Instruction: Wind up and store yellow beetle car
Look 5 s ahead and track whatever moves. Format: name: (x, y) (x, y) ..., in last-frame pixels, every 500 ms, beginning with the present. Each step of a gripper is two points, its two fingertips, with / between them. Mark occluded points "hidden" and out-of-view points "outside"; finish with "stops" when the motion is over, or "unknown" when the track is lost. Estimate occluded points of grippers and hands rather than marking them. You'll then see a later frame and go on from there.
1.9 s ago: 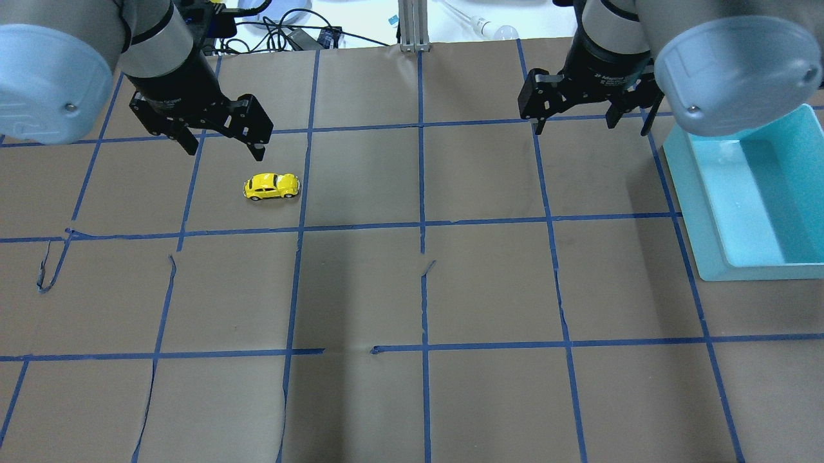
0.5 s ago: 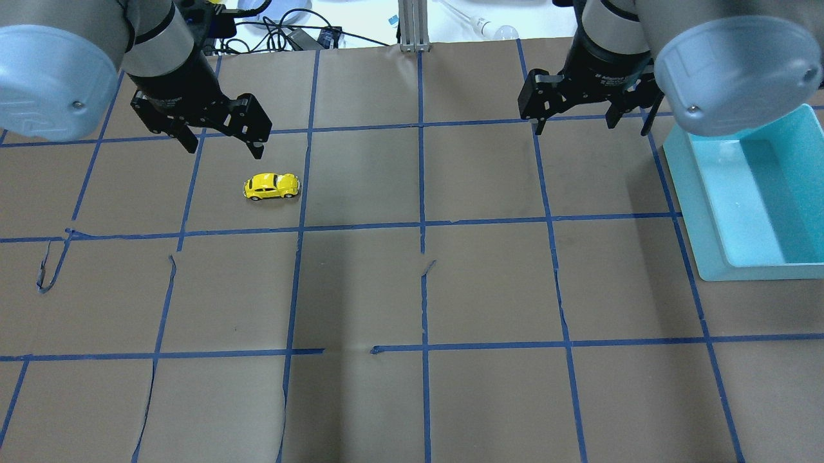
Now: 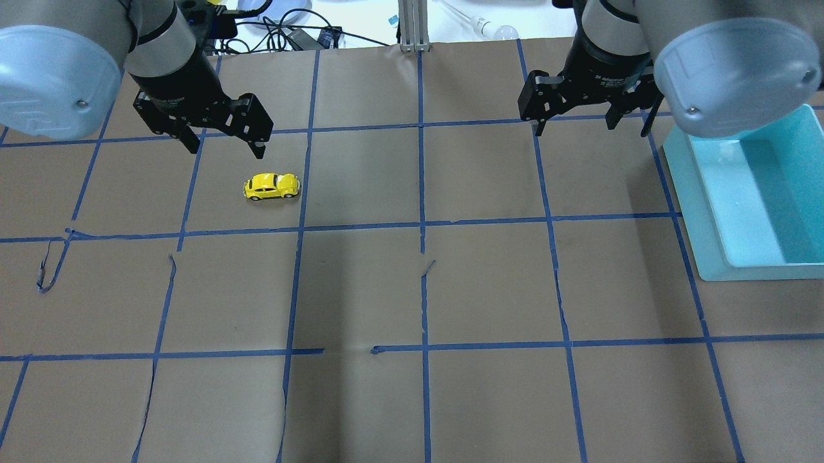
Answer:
robot's left gripper: (199, 150)/(259, 153) (200, 148)/(260, 152) (200, 149)/(260, 152) (192, 146)/(253, 145) (189, 154)/(245, 126) (204, 182)/(237, 138) (218, 180)/(234, 137) (239, 181)/(249, 142) (250, 188)/(259, 152) (255, 197)/(264, 162) (258, 202)/(267, 169)

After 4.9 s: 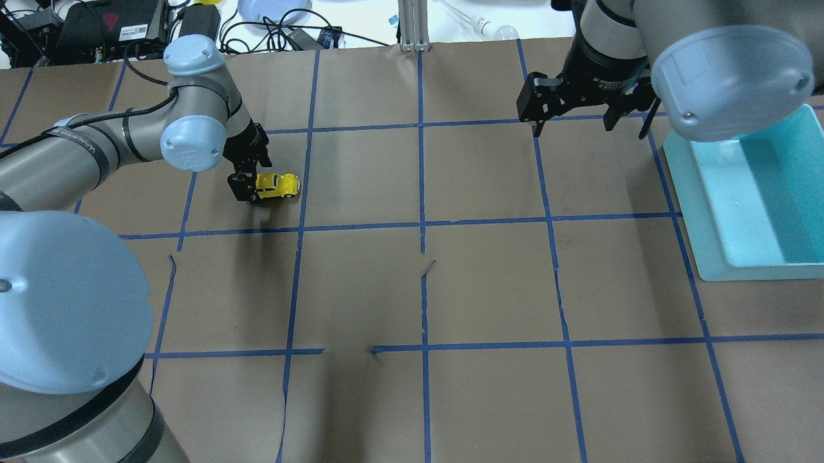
yellow toy beetle car: (272, 186) (270, 183) (267, 179) (268, 183) (268, 186) (262, 188) (259, 189) (253, 189) (248, 190) (242, 190) (234, 192)
robot's left gripper: (258, 202)/(266, 168) (262, 196)/(267, 179) (257, 187)/(262, 170) (259, 192)/(263, 175) (259, 195)/(264, 178) (253, 197)/(259, 180) (250, 198)/(255, 182) (246, 198)/(251, 182) (237, 199)/(243, 183) (233, 201)/(239, 185) (226, 202)/(232, 185)

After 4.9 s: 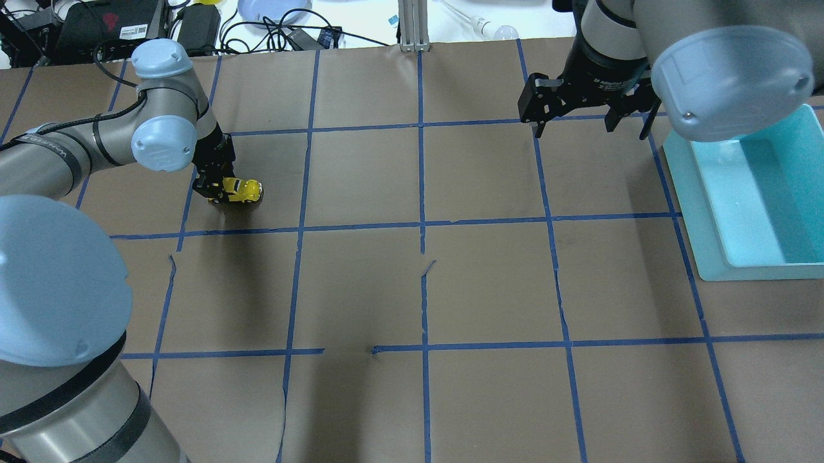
yellow toy beetle car: (234, 192) (231, 193) (232, 192) (263, 192) (323, 193) (400, 194) (477, 194) stops
robot's left gripper: (226, 202)/(232, 185) (221, 203)/(228, 187) (219, 203)/(226, 186) (217, 189)/(229, 154) (197, 159)/(223, 120) (174, 139)/(221, 105) (204, 141)/(263, 123) (215, 145)/(276, 138) (218, 151)/(278, 145) (217, 160)/(277, 156) (211, 169)/(272, 166)
robot's right gripper: (539, 131)/(605, 126) (539, 131)/(605, 126) (539, 131)/(606, 127) (539, 131)/(605, 126) (539, 131)/(605, 127) (540, 131)/(606, 127) (540, 131)/(606, 126) (540, 131)/(606, 126) (534, 136)/(598, 130) (515, 144)/(567, 128) (497, 160)/(532, 131)

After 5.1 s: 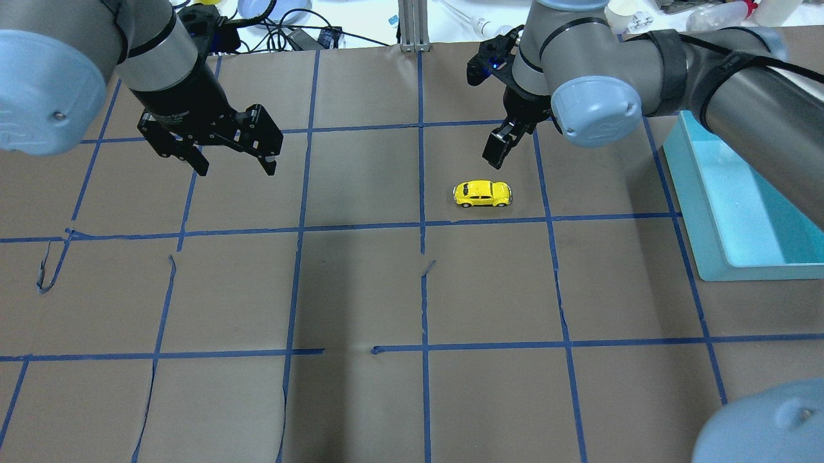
yellow toy beetle car: (483, 194) (483, 194) (483, 194) (483, 194) (491, 179) (600, 142) (709, 141) (763, 175) (754, 207) (752, 215) (752, 215)
robot's left gripper: (208, 172)/(270, 170) (181, 197)/(246, 201) (194, 195)/(258, 197) (193, 188)/(255, 192) stops
robot's right gripper: (496, 162)/(527, 131) (489, 173)/(500, 135) (481, 197)/(478, 159) (487, 210)/(480, 177) (491, 189)/(487, 170) (591, 140)/(588, 120) (736, 140)/(729, 119) (772, 194)/(765, 174) (758, 220)/(751, 200) (788, 207)/(774, 163) outside

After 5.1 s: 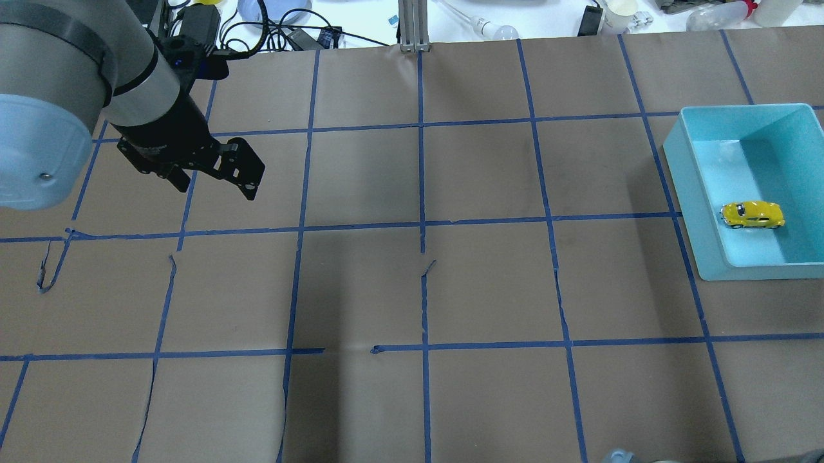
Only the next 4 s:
robot's right gripper: outside (808, 113)/(816, 58) (681, 103)/(714, 55) (598, 100)/(652, 64) (578, 98)/(643, 79) (568, 98)/(636, 86) stops

